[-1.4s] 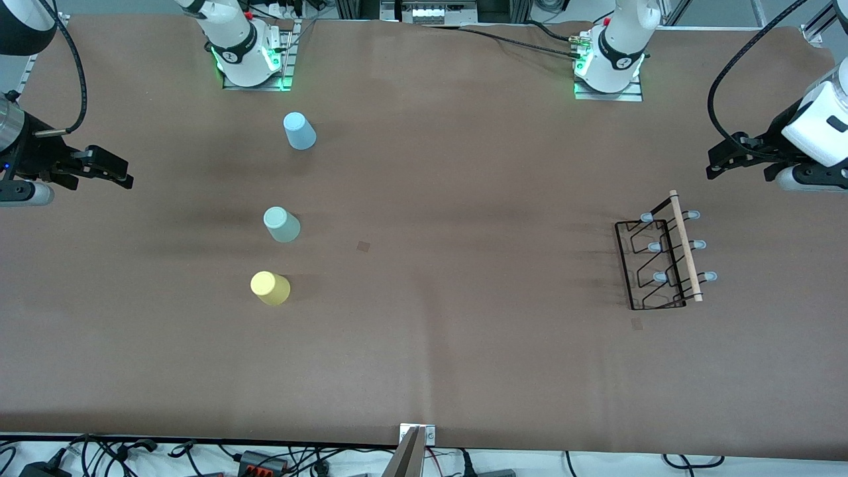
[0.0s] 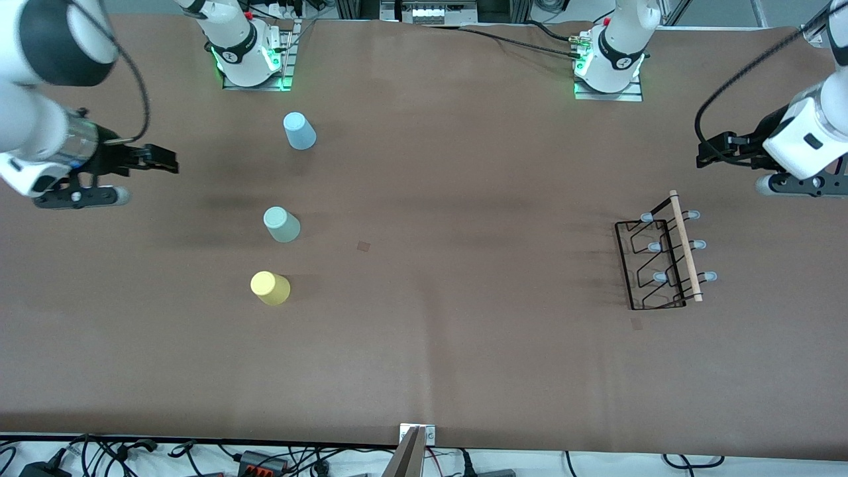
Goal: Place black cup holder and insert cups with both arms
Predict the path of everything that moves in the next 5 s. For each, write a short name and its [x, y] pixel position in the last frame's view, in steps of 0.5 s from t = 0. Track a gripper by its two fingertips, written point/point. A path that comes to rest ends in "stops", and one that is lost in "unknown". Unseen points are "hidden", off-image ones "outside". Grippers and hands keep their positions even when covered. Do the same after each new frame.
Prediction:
black wire cup holder with wooden handle: [662, 257] [662, 257] [662, 257] [662, 257] [662, 257] [664, 258] [638, 255] [591, 248] [540, 240] [481, 231] [447, 226]
robot's left gripper: [700, 162]/[750, 164] [700, 169]/[747, 170] [680, 230]/[721, 231] [672, 251]/[702, 251] [674, 258]/[690, 258] [680, 259]/[687, 259] [694, 263]/[702, 263] [646, 259]/[654, 261] [525, 234]/[532, 234] [459, 223]/[466, 224] [439, 222]/[446, 222]
robot's right gripper: [131, 172]/[176, 169] [167, 175]/[208, 172] [177, 189]/[216, 187] [181, 189]/[219, 187] [187, 201]/[224, 201] [223, 216]/[259, 218] [251, 225]/[286, 228] [261, 225]/[294, 228] [266, 220]/[299, 222] stops

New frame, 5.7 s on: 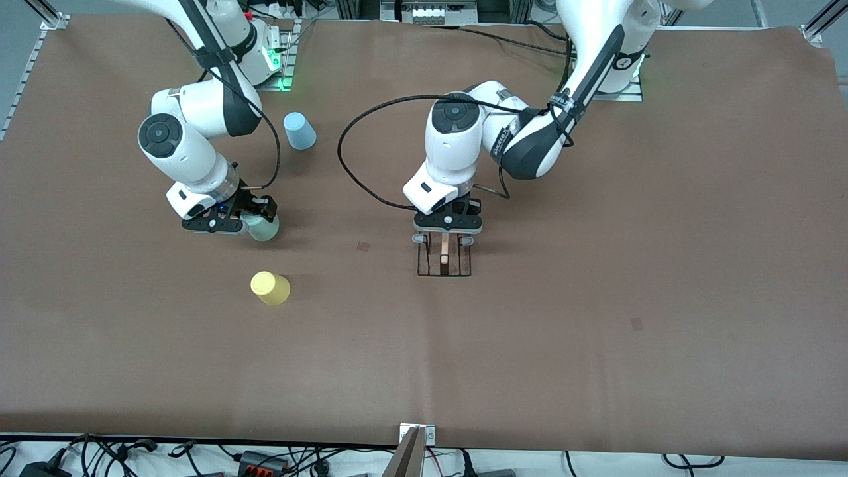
pale green cup: [261, 225] [260, 225] [316, 210] [372, 195] [417, 184] [422, 189] stops
robot's left gripper: [439, 225]/[450, 225] [449, 228]/[487, 231] [536, 228]/[582, 241] [663, 222]/[714, 237] [720, 202]/[774, 212] [725, 185]/[779, 196] [715, 162]/[771, 168] stops
robot's right gripper: [244, 218]/[269, 219] [241, 217]/[267, 219] [240, 201]/[269, 205] [349, 164]/[376, 173] [406, 172]/[431, 182] [411, 172]/[435, 181] [378, 175]/[414, 190] [236, 236]/[277, 241] [234, 281]/[271, 278] [244, 291]/[279, 289] [248, 289]/[282, 286]

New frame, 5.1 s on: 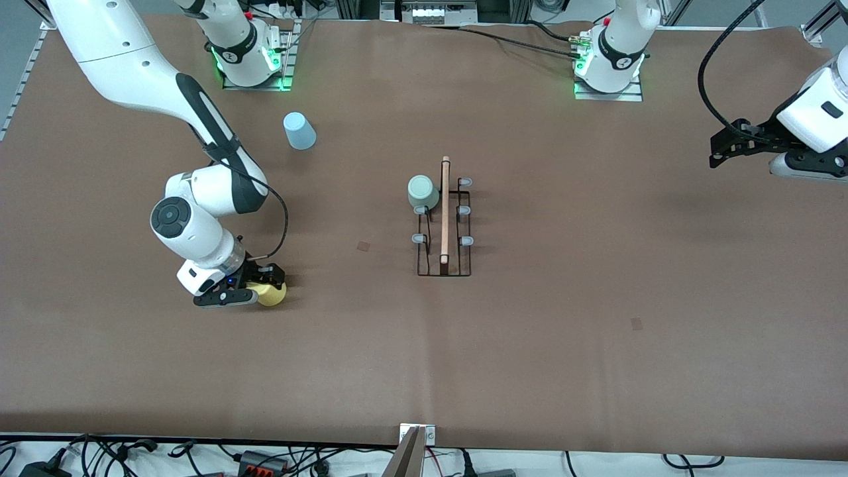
yellow cup: [268, 290] [280, 280] [340, 243] [405, 235] [417, 237] [423, 239] stops
robot's right gripper: [246, 290]/[278, 287] [240, 283]/[267, 280] [328, 235]/[356, 240] [394, 226]/[420, 234] [404, 229]/[430, 237] [399, 230]/[434, 241] [248, 234]/[290, 246] [61, 192]/[113, 199] [30, 167]/[84, 176] [21, 166]/[77, 170] [18, 166]/[75, 170]

